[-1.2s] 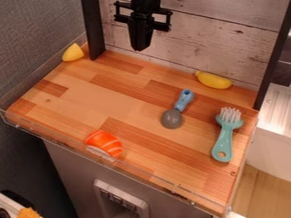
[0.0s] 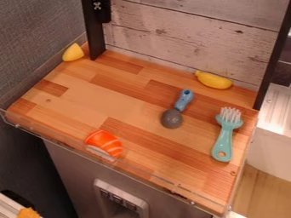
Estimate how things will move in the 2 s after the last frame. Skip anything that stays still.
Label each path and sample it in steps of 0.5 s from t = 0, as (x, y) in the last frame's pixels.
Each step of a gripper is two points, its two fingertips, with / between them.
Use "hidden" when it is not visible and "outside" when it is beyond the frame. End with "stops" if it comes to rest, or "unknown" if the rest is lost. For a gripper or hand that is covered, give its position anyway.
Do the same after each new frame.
black robot gripper: (104, 22)/(105, 19) (102, 25)/(103, 22) (101, 34)/(102, 30) (103, 35)/(104, 31) (104, 28)/(105, 24)

